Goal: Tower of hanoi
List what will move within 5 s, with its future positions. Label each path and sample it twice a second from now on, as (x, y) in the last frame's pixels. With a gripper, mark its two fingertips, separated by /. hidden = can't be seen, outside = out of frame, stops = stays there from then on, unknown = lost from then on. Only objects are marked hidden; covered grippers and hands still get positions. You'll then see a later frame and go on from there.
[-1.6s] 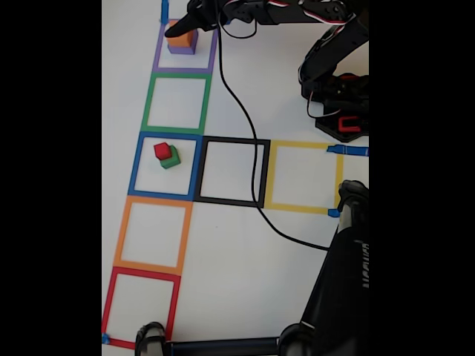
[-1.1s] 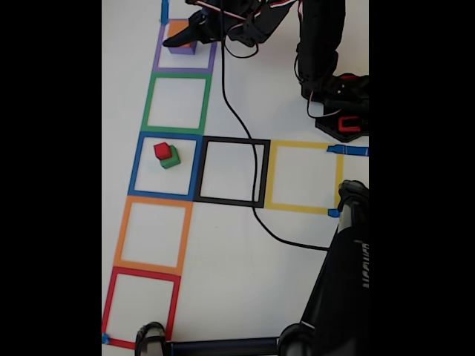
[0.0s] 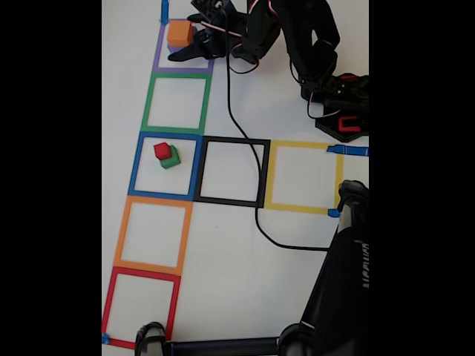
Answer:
orange cube: (180, 33) (179, 33) (178, 33) (176, 34) (170, 32) (169, 21) (175, 17) (170, 44) (176, 79) (179, 89) (183, 93)
black robot gripper: (187, 18)/(168, 58) (186, 20)/(169, 54) (186, 21)/(171, 49) (184, 23)/(171, 48) (179, 20)/(167, 46) (179, 9)/(169, 34) (184, 5)/(179, 29) (179, 30)/(172, 60) (183, 65)/(176, 93) (186, 75)/(179, 102) (188, 79)/(182, 106)

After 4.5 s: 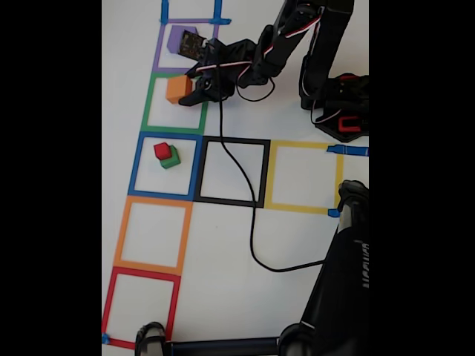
black robot gripper: (186, 75)/(179, 102) (188, 79)/(182, 106) (184, 78)/(178, 111) (179, 69)/(175, 94) (186, 48)/(185, 64) (190, 44)/(192, 63) (188, 54)/(192, 83) (181, 73)/(187, 109) (165, 107)/(174, 148) (160, 113)/(169, 154) (157, 124)/(166, 163)

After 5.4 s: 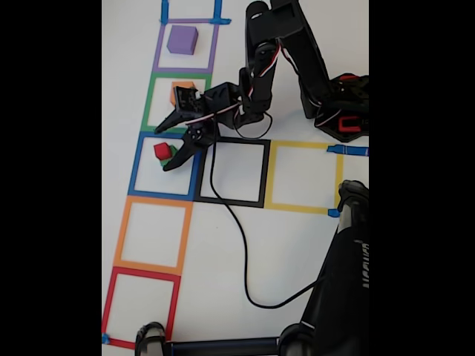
red cube: (163, 151) (163, 151) (163, 151) (162, 151) (160, 150) (154, 145) (146, 115) (145, 81) hidden hidden (174, 14)
black robot gripper: (155, 133)/(163, 170) (156, 136)/(163, 168) (157, 139)/(163, 166) (157, 141)/(161, 163) (155, 142)/(158, 160) (148, 137)/(152, 155) (141, 107)/(144, 126) (148, 44)/(150, 56) (156, 0)/(158, 0) outside (174, 7)/(169, 23)

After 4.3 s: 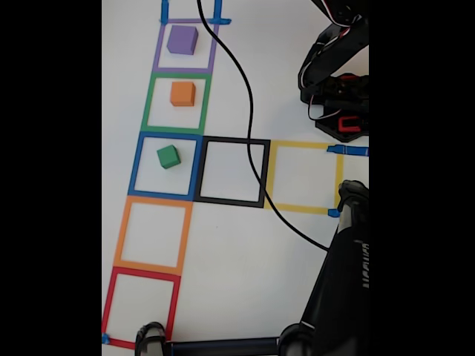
red cube: hidden (174, 14) (175, 21) (176, 26) (179, 30) (181, 32) stops
black robot gripper: outside (174, 7)/(169, 23) (177, 14)/(168, 29) (178, 18)/(168, 33) (181, 21)/(172, 37) (183, 22)/(170, 44) (186, 23)/(174, 46) (192, 23)/(186, 43) (199, 24)/(197, 40) (195, 43)/(197, 65) (184, 73)/(190, 108)

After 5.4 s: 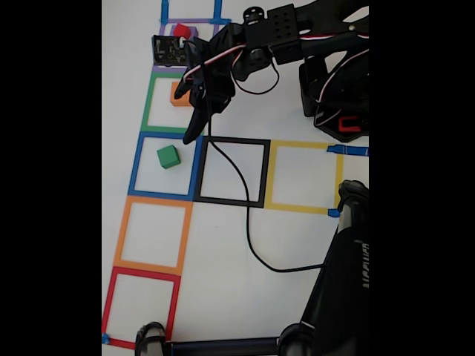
green cube: (169, 156) (169, 156) (169, 156) (169, 156) (169, 156) (169, 156) (169, 156) (167, 155) (164, 148) (170, 106) (189, 51)
black robot gripper: (175, 98)/(185, 142) (175, 113)/(188, 158) (173, 126)/(188, 170) (165, 130)/(179, 173) (162, 139)/(175, 179) (160, 144)/(170, 180) (160, 145)/(166, 172) (160, 146)/(163, 168) (157, 139)/(160, 162) (164, 96)/(167, 121) (185, 43)/(186, 70)

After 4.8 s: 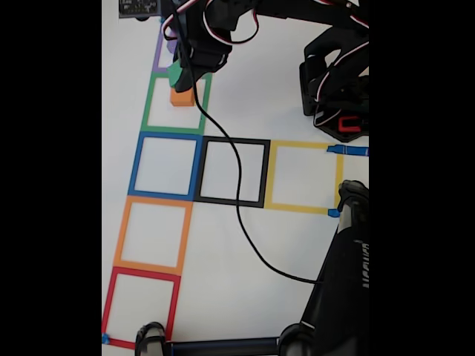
green cube: (178, 73) (200, 26) (191, 58) (173, 73) (176, 77) (179, 80) (181, 83) (178, 84) stops
black robot gripper: (174, 65)/(177, 90) (198, 18)/(197, 47) (190, 47)/(185, 73) (171, 61)/(165, 85) (173, 66)/(168, 87) (176, 69)/(171, 90) (178, 71)/(173, 93) (175, 73)/(170, 94) (174, 73)/(169, 102) (184, 54)/(180, 79) (198, 28)/(195, 43)

